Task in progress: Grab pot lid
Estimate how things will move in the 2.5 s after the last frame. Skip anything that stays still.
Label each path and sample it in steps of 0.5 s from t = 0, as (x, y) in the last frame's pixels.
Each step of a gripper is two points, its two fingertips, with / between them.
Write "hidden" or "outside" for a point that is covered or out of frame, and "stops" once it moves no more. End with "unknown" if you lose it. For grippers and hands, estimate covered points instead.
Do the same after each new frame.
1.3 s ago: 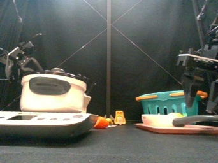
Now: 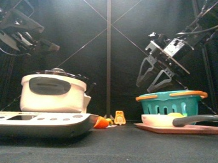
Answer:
left gripper: (43, 29)/(59, 48) (48, 48)/(64, 62) (53, 64)/(68, 73) (59, 69)/(68, 73) (60, 70)/(67, 72) (59, 70)/(65, 71)
right gripper: (138, 86)/(149, 92) (140, 86)/(151, 92) (142, 87)/(153, 92) (144, 89)/(155, 93) (145, 90)/(157, 94) (146, 91)/(158, 95)

